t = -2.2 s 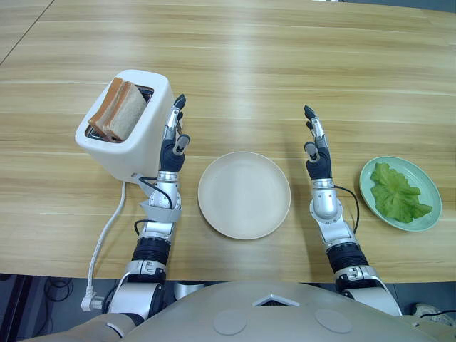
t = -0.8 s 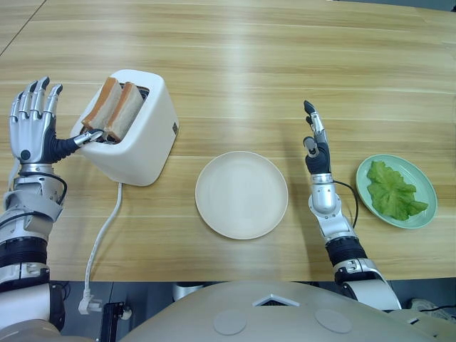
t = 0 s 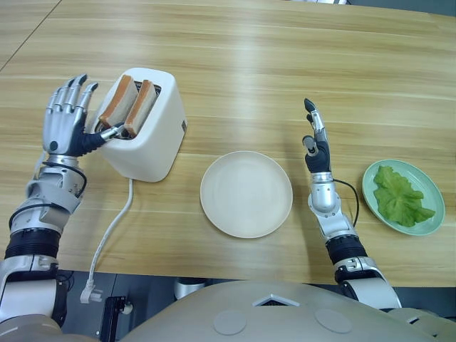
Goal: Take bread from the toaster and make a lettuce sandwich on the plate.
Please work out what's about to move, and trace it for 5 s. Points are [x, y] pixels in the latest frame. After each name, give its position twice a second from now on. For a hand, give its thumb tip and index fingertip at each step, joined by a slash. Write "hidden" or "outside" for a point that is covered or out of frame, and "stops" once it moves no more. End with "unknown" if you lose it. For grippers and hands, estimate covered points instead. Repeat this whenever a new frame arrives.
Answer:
white bread slice: [123, 108] [127, 106] [118, 103] [85, 68] [113, 80] [238, 175] [244, 195] [236, 199] stops
green lettuce leaf: [400, 197] [403, 199] [403, 199] [403, 199] [403, 199] [401, 198] [399, 197] [400, 197] [363, 180] [327, 164] [278, 173]
beige plate: [247, 194] [248, 194] [248, 194] [248, 194] [248, 194] [247, 194] [243, 195] [231, 195] stops
left robot hand: [124, 127]/[96, 84] [125, 116]/[118, 96] [112, 102]/[108, 91] [59, 62]/[55, 54] [72, 73]/[74, 62] [222, 158]/[228, 146] [239, 176]/[241, 167] [232, 185]/[230, 163] [220, 177]/[211, 140] [208, 170]/[192, 118] [185, 156]/[156, 94]
right robot hand: [306, 138]/[306, 99] [306, 138]/[306, 98] [309, 138]/[310, 99] [317, 135]/[320, 95] [330, 132]/[335, 90] [377, 147]/[394, 101] [408, 172]/[438, 132] [384, 187]/[412, 157] [354, 178]/[373, 152] [324, 169]/[335, 147] [282, 180]/[283, 162]

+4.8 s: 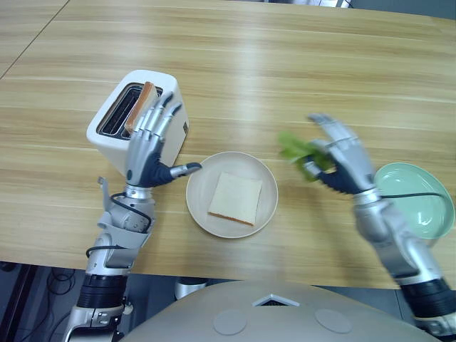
white bread slice: [143, 114] [143, 114] [143, 114] [143, 110] [142, 107] [116, 40] [249, 180] [245, 182] [242, 185] stops
green lettuce leaf: [305, 154] [237, 202] [243, 197] stops
left robot hand: [201, 166]/[181, 104] [160, 141]/[118, 80] [143, 131]/[105, 90] [141, 124]/[117, 96] [139, 116]/[129, 101] [90, 38]/[73, 28] [237, 168]/[232, 153] [234, 171]/[230, 157] [231, 174]/[228, 161] [231, 177]/[225, 165] [200, 178]/[193, 131]
right robot hand: [306, 164]/[311, 144] [244, 204]/[240, 188] [236, 214]/[229, 172] [246, 207]/[242, 157] [256, 199]/[254, 143] [274, 173]/[286, 115] [284, 187]/[291, 115] [270, 207]/[270, 147] [257, 228]/[249, 178] [251, 244]/[236, 201] [259, 228]/[246, 179]

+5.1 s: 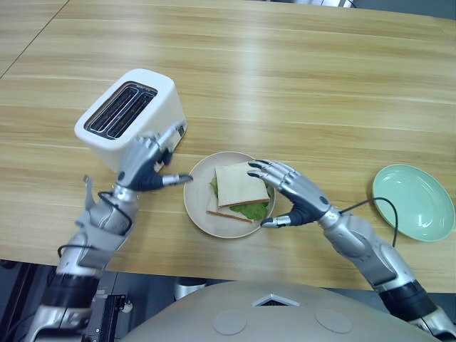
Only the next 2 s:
white bread slice: [233, 197] [233, 197] [247, 150] [250, 135] [251, 128]
white bread slice: [241, 185] [241, 185] [254, 139] [258, 123] [259, 115]
green lettuce leaf: [242, 194] [242, 194] [256, 148] [260, 132] [261, 125]
beige plate: [229, 194] [229, 194] [247, 144] [252, 128] [254, 120]
left robot hand: [192, 177]/[185, 123] [183, 234]/[190, 217] [223, 188]/[228, 173] [220, 164]/[225, 138] [205, 145]/[212, 104]
right robot hand: [261, 224]/[248, 172] [275, 266]/[264, 249] [270, 195]/[266, 180] [274, 164]/[273, 144] [280, 145]/[283, 115]

